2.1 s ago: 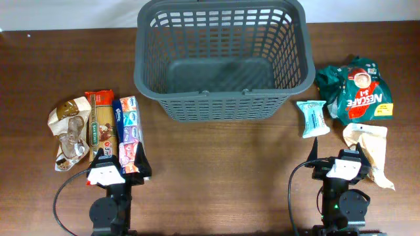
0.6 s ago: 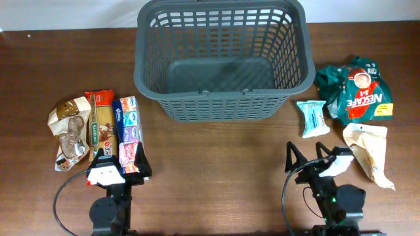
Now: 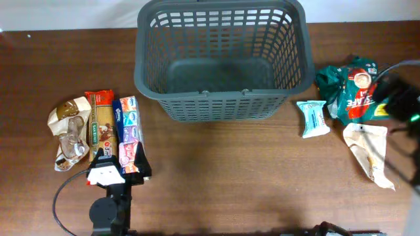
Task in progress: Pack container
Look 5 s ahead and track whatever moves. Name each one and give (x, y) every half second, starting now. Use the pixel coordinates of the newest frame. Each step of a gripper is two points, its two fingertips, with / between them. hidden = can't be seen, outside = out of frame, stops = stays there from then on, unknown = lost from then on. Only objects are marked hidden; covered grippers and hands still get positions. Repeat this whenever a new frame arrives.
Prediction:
green Nescafe coffee bag: (355, 90) (355, 90) (355, 91) (355, 91) (355, 92) (395, 52) (291, 35) (231, 49) (225, 63) (227, 73) (227, 73)
robot's right gripper: (381, 77)/(417, 97) (381, 71)/(413, 88) (335, 84)/(368, 81) (337, 91)/(356, 90) (351, 91)/(352, 91) (419, 37)/outside (291, 2)/(293, 1) (230, 41)/(231, 40) (223, 63)/(224, 63) (240, 20)/(270, 7) (397, 36)/outside

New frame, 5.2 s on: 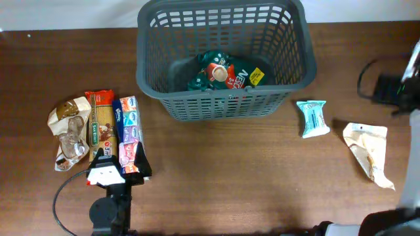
cream paper pouch: (369, 151) (370, 151) (372, 149) (373, 148) (378, 84) (346, 40) (305, 49) (265, 58) (233, 66) stops
robot's right gripper: (380, 96)/outside (345, 150)/(380, 150) (351, 151)/(384, 149) (369, 148)/(370, 148) (400, 90)/(400, 90) outside (233, 44)/(233, 44) (224, 54)/(244, 40) (352, 9)/(393, 4) (342, 97)/(369, 104) (311, 113)/(333, 117)

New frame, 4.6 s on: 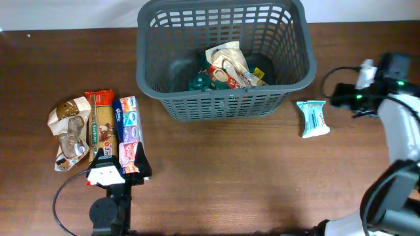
small light teal packet: (313, 119) (313, 119) (329, 109) (325, 60) (253, 26) (232, 41) (213, 54) stops
robot's left gripper: (105, 149)/(138, 143) (105, 149)/(138, 143) (105, 149)/(138, 143) (105, 149)/(138, 143) (105, 149)/(138, 143) (105, 149)/(138, 143) (105, 149)/(138, 143) (105, 149)/(138, 143) (105, 149)/(138, 143) (103, 152)/(136, 146) (55, 123)/(94, 107)
robot's right gripper: (328, 100)/(354, 105) (309, 115)/(330, 119) (321, 117)/(321, 117) (372, 29)/(372, 29) (238, 20)/(238, 20) (209, 55)/(213, 51) (224, 40)/(251, 22) (385, 5)/outside (376, 78)/(409, 91) (373, 81)/(406, 95) (373, 81)/(406, 95)

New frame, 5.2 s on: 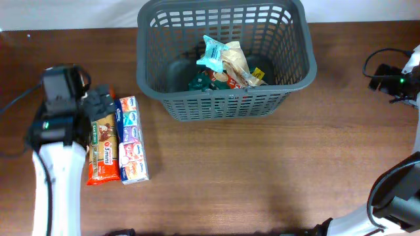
multicolour tissue multipack: (131, 139) (131, 139) (130, 139) (125, 132) (115, 114) (106, 96) (98, 50) (184, 34) (213, 53) (222, 57) (222, 57)
robot's left gripper: (71, 109)/(107, 97) (116, 121)/(138, 115) (127, 129)/(144, 126) (117, 133)/(144, 127) (122, 136)/(136, 134) (116, 113)/(121, 112) outside (225, 14)/(227, 22) (222, 38)/(225, 60) outside/(189, 15) (43, 90)/(91, 98)

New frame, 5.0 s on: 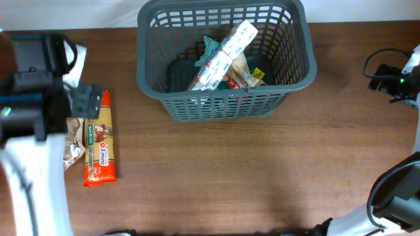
multicolour tissue multipack: (222, 57) (222, 57) (222, 57) (222, 57) (222, 57) (222, 58) (225, 63) (226, 67) stops
orange spaghetti packet: (99, 138) (99, 138) (99, 136) (94, 119) (74, 60) (127, 25) (171, 39) (205, 50) stops
robot's left gripper: (43, 90)/(91, 98) (79, 139)/(112, 134) (87, 136)/(117, 131) (100, 131)/(101, 131) (70, 56)/(71, 56) (178, 4)/(179, 6) (220, 42)/(220, 44) (198, 2)/(214, 29) outside/(109, 12) (45, 137)/(69, 132) (53, 147)/(79, 136)

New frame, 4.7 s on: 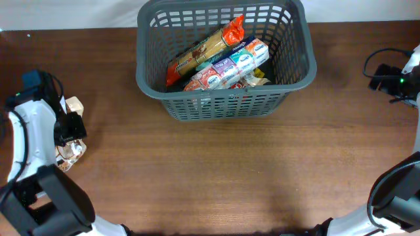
brown and cream snack pouch: (64, 134) (65, 130) (66, 127) (66, 123) hidden hidden (239, 49) stops
robot's left gripper: (56, 145)/(80, 138) (53, 146)/(77, 134) (62, 151)/(88, 138) (74, 137)/(74, 137) (91, 1)/(91, 1) (211, 26)/(211, 27) (215, 30)/(225, 57) outside/(165, 20) outside/(41, 49) outside/(33, 52) outside/(33, 52)
robot's right gripper: (373, 81)/(406, 95) (373, 81)/(406, 95) (373, 82)/(406, 95) (373, 81)/(406, 95) (373, 81)/(406, 95) (373, 81)/(406, 95) (373, 81)/(406, 95) (373, 81)/(406, 95) (373, 81)/(406, 95) (373, 81)/(406, 95) (337, 54)/(377, 58)

